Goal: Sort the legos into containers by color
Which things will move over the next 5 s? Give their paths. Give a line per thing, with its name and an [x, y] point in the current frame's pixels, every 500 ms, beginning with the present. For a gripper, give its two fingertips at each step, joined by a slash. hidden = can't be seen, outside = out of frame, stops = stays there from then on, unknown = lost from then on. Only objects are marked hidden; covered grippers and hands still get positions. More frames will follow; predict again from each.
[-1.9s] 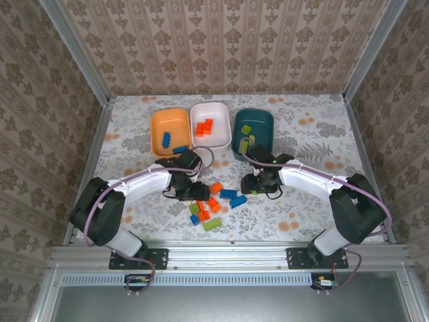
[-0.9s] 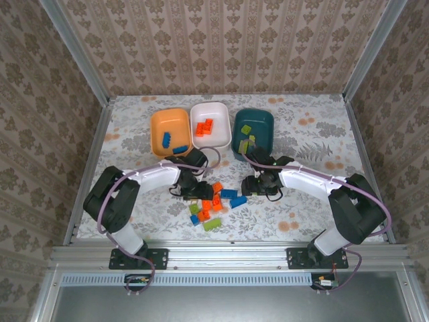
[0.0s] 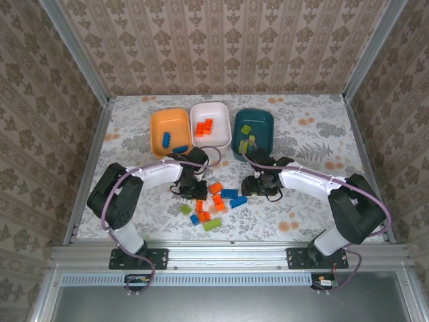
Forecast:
narrow orange brick: [199, 206] [204, 193] [198, 127] [206, 130] [208, 135] [208, 140] stops
small green brick: [186, 209] [160, 214] stops
robot's left gripper: [199, 199]/[203, 199] [204, 186]/[207, 186] [196, 119]/[199, 119] [205, 119]/[209, 119] [200, 120]/[212, 119] [178, 142]/[195, 142] [168, 154]/[185, 153] [168, 155]/[185, 154] [165, 155]/[183, 153] [163, 158]/[181, 156] [160, 172]/[179, 169]
robot's right gripper: [246, 192]/[261, 191] [246, 191]/[262, 191] [247, 191]/[262, 192] [252, 193]/[269, 194] [248, 190]/[265, 191] [244, 186]/[263, 187] [240, 183]/[258, 184] [253, 182]/[272, 184] [251, 187]/[271, 188] [254, 186]/[268, 187] [247, 158]/[261, 159]

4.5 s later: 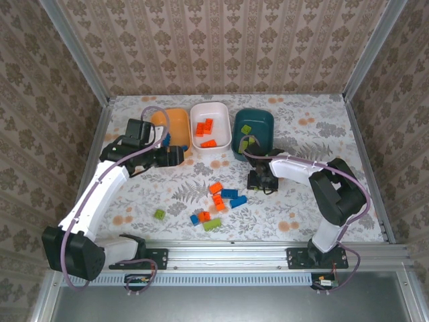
small green brick: [160, 214] [160, 214] [160, 214] [160, 214] [160, 214] [161, 215] hidden hidden hidden hidden [255, 124]
long green brick: [258, 187] hidden hidden [248, 135] stops
robot's left gripper: [163, 158]/[181, 156] [161, 172]/[179, 169] [155, 189]/[177, 184] [154, 201]/[177, 194] [153, 211]/[177, 205] [161, 214]/[177, 210] [163, 217]/[176, 214] [165, 214]/[172, 213] [171, 157]/[178, 155] [202, 124]/[208, 122] [249, 122]/[255, 119]
robot's right gripper: [254, 186]/[268, 187] [247, 159]/[261, 160] [245, 128]/[258, 131] [243, 125]/[260, 128] [247, 141]/[265, 144] [246, 149]/[264, 153] [245, 148]/[263, 152] [246, 155]/[264, 159] [251, 177]/[270, 181] [253, 184]/[271, 188] [259, 191]/[277, 195]

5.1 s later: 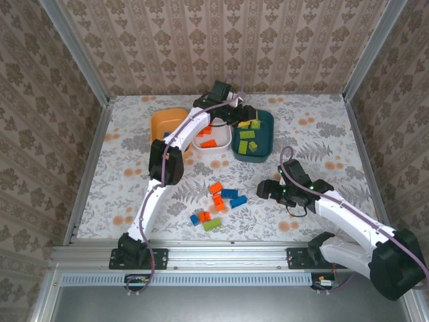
small green brick: [255, 124] [264, 132] stops
narrow blue brick: [238, 201] [238, 201] [238, 201] [238, 202] [234, 190] [228, 176] [209, 153] [180, 129] [172, 124] [175, 131] [179, 142]
robot's left gripper: [250, 123]/[257, 119] [241, 124]/[254, 118] [182, 133]/[202, 130] [148, 162]/[169, 157] [150, 166]/[170, 161] [150, 169]/[170, 164] [139, 166]/[162, 163] stops
robot's right gripper: [260, 192]/[277, 197] [256, 194]/[274, 198] [230, 196]/[250, 192] [229, 204]/[248, 197] [231, 203]/[247, 197] [232, 194]/[246, 190] [201, 148]/[213, 152] [174, 124]/[183, 130] [167, 119]/[177, 124] stops

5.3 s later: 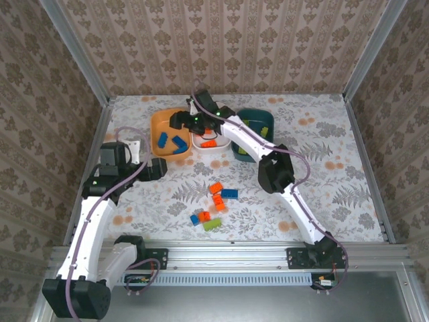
wide blue brick: [229, 194] [229, 194] [229, 194] [229, 194] [229, 192] [229, 190] [213, 168] [193, 141] [169, 125] [166, 130] [167, 137]
robot's right gripper: [171, 125]/[186, 129] [215, 160]/[228, 145] [229, 196]/[229, 175] [231, 201]/[231, 182] [232, 196]/[232, 186] [232, 194]/[233, 187] [222, 166]/[225, 161] [197, 127]/[201, 128] [168, 128]/[173, 130] [165, 128]/[170, 130] [163, 126]/[172, 130]

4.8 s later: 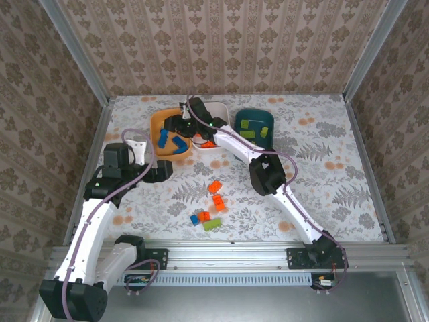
long orange brick: [219, 203] [219, 203] [219, 203] [219, 203] [219, 203] [219, 203] [219, 201] [215, 181] [209, 150] [202, 124] [201, 132]
wide blue brick: [165, 133] [169, 140] stops
robot's left gripper: [147, 164]/[170, 165] [147, 164]/[170, 165] [147, 163]/[169, 165] [162, 178]/[184, 178] [166, 193]/[190, 192] [157, 194]/[180, 190] [157, 195]/[180, 191] [158, 195]/[181, 191] [162, 198]/[184, 195] stops
robot's right gripper: [164, 126]/[171, 130] [164, 128]/[173, 130] [181, 125]/[200, 120] [231, 149]/[250, 148] [222, 201]/[237, 196] [213, 204]/[226, 199] [218, 203]/[226, 199] [229, 191]/[235, 189] [218, 138]/[224, 139] [199, 123]/[205, 124] [199, 122]/[211, 124]

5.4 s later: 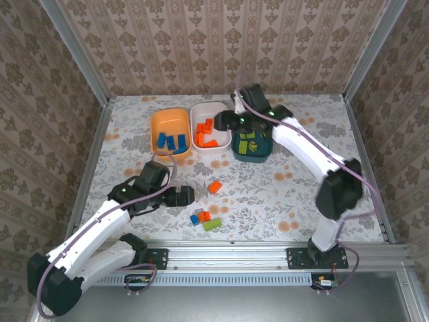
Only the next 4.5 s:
wide orange brick: [214, 187] hidden hidden [214, 188] [213, 177] [209, 147] [208, 123] [216, 124] [218, 134] [217, 134]
robot's left gripper: [169, 197]/[191, 196] [194, 181]/[215, 190] [205, 182]/[220, 190] [209, 185]/[220, 191] [212, 186]/[218, 190] [203, 141]/[210, 143] [208, 118]/[215, 119] [215, 123]/[221, 123] [215, 127]/[224, 127] [210, 125]/[220, 125]
robot's right gripper: [217, 124]/[231, 125] [258, 170]/[273, 172] [259, 174]/[273, 176] [259, 173]/[273, 176] [259, 173]/[273, 176] [258, 175]/[272, 178] [258, 180]/[272, 184] [260, 183]/[274, 187] [260, 182]/[274, 187] [248, 191]/[264, 193]

